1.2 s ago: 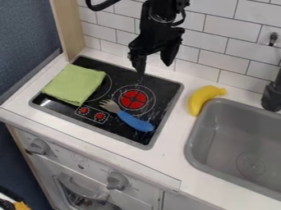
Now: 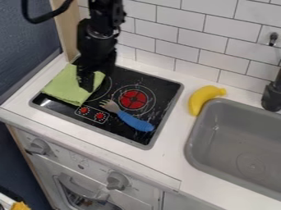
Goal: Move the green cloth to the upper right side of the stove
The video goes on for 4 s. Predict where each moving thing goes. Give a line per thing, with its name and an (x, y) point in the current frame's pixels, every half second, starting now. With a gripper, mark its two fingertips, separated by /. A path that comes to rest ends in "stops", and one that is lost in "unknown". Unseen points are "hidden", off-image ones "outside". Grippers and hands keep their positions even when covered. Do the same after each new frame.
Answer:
green cloth: (74, 84) (74, 84) (74, 84) (78, 83) (94, 78) (111, 74) (133, 77) (155, 87) (164, 94)
black robot gripper: (89, 92)/(109, 75) (70, 91)/(85, 73) (70, 92)/(82, 76) (81, 92)/(91, 78) (98, 87)/(108, 74) (115, 82)/(126, 69) (136, 86)/(148, 74) (158, 98)/(172, 85) (170, 109)/(185, 97)

